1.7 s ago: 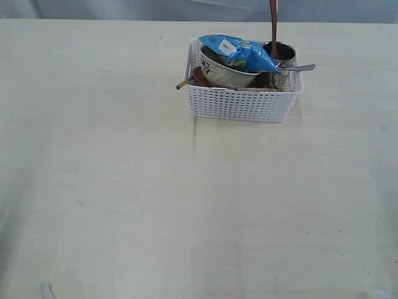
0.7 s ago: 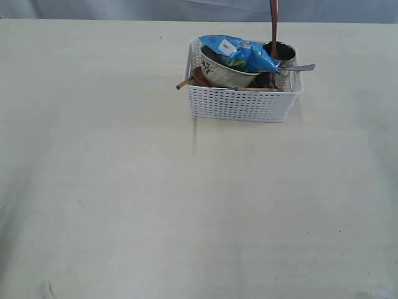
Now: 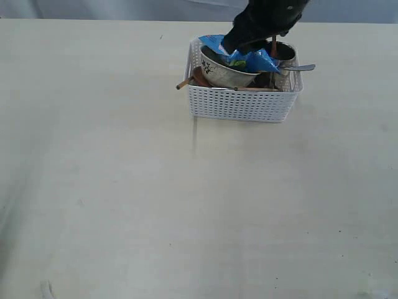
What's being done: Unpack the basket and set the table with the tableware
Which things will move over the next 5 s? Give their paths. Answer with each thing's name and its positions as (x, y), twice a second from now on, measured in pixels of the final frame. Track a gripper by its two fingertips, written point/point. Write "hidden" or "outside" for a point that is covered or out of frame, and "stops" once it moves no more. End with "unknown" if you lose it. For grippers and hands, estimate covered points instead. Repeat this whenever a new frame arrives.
blue snack bag: (240, 54) (240, 54) (240, 52) (240, 51) (240, 49) (250, 29) (308, 34) (366, 108) (347, 147) (337, 148) (334, 148)
robot's right gripper: (237, 53)/(260, 35) (211, 51)/(234, 33) (210, 49)/(237, 32) (219, 49)/(230, 43) (224, 41)/(225, 40) (232, 7)/(233, 6) outside (375, 97)/(375, 97) (338, 126)/(338, 126) (323, 137)/(323, 136) (309, 138)/(327, 128)

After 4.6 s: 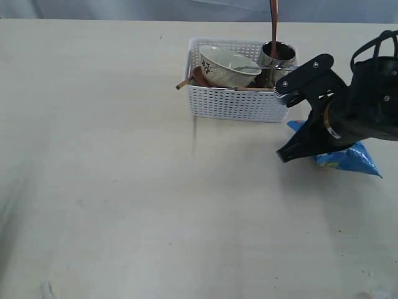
brown wooden spoon: (274, 40) (274, 40) (274, 40) (274, 40) (274, 40) (274, 40) (274, 40) (274, 39) (272, 37) (282, 27) (321, 9)
robot's right gripper: (320, 135)/(321, 135) (306, 140)/(330, 127) (317, 143)/(347, 133) (363, 128)/outside outside (306, 2)/(333, 5) (257, 4)/(285, 2) (257, 19)/(278, 18) (263, 17)/(272, 16) (265, 3)/(274, 2) outside

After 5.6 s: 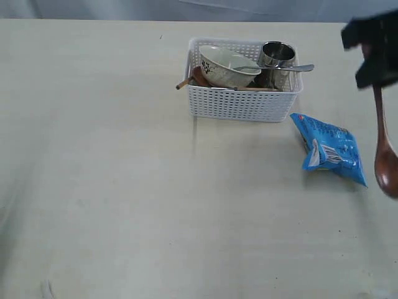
brown wooden spoon: (381, 123) (374, 243) (353, 244) (345, 242) (342, 237) (339, 230) (337, 224) stops
robot's right gripper: (362, 82)/(375, 82) (359, 203)/(372, 203) (338, 208)/(349, 209) (330, 208)/(341, 208) (327, 203)/(337, 204) (324, 193)/(335, 193) (323, 187)/(333, 188) (315, 186)/(338, 188) (330, 183)/(355, 184) (343, 56)/(368, 62) (324, 61)/(344, 73)

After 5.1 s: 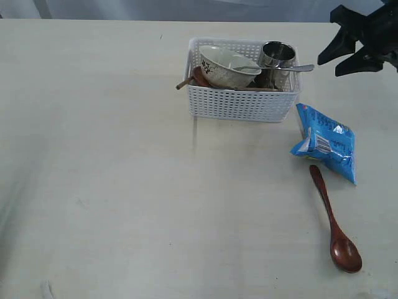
silver metal fork: (266, 68) (266, 68) (266, 68) (266, 68) (266, 69) (265, 68) (264, 66) (263, 63) (263, 61) (263, 45) (259, 13)
robot's right gripper: (319, 61)/(337, 72) (304, 62)/(320, 75) (298, 62)/(311, 75) (299, 62)/(310, 73) (295, 70)/(306, 80) (292, 63)/(302, 75) (295, 66)/(298, 69) (295, 65)/(298, 68) (297, 60)/(299, 62) (299, 36)/(300, 37) (308, 4)/(308, 5)

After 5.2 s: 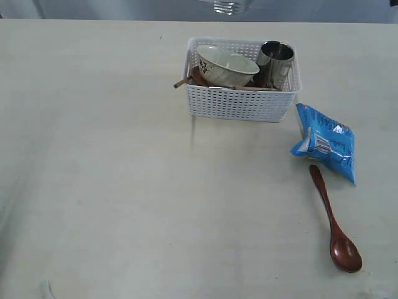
silver metal fork: (258, 0) (213, 21) (187, 52) (166, 85) (145, 119) (139, 121) (133, 121) stops
robot's left gripper: outside outside outside outside outside outside outside (135, 98)/(141, 126) (145, 97)/(154, 122) (164, 109)/(166, 116) (164, 111)/(165, 113)
robot's right gripper: outside outside (210, 44)/(211, 44) (206, 49)/(208, 50) (180, 86)/(181, 86) (177, 88)/(178, 88) (170, 86)/(172, 86) stops

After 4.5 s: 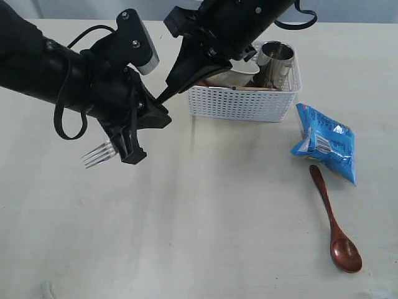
silver metal fork: (133, 123) (133, 122) (133, 121) (133, 121) (133, 119) (133, 119) (137, 119) (150, 173) (162, 202) (172, 216) (175, 208)
robot's left gripper: (164, 109)/(166, 116) (164, 111)/(165, 113) (159, 99)/(170, 126) (151, 89)/(163, 120) (146, 98)/(153, 117) (149, 109)/(150, 112) (151, 102)/(153, 104) (160, 158)/(163, 159) (166, 190)/(169, 191) (180, 200)/(183, 200) (181, 187)/(184, 187)
robot's right gripper: (171, 87)/(172, 87) (171, 87)/(172, 87) (170, 86)/(172, 86) (170, 86)/(172, 86) (170, 86)/(172, 86) (169, 86)/(173, 86) outside outside outside outside outside

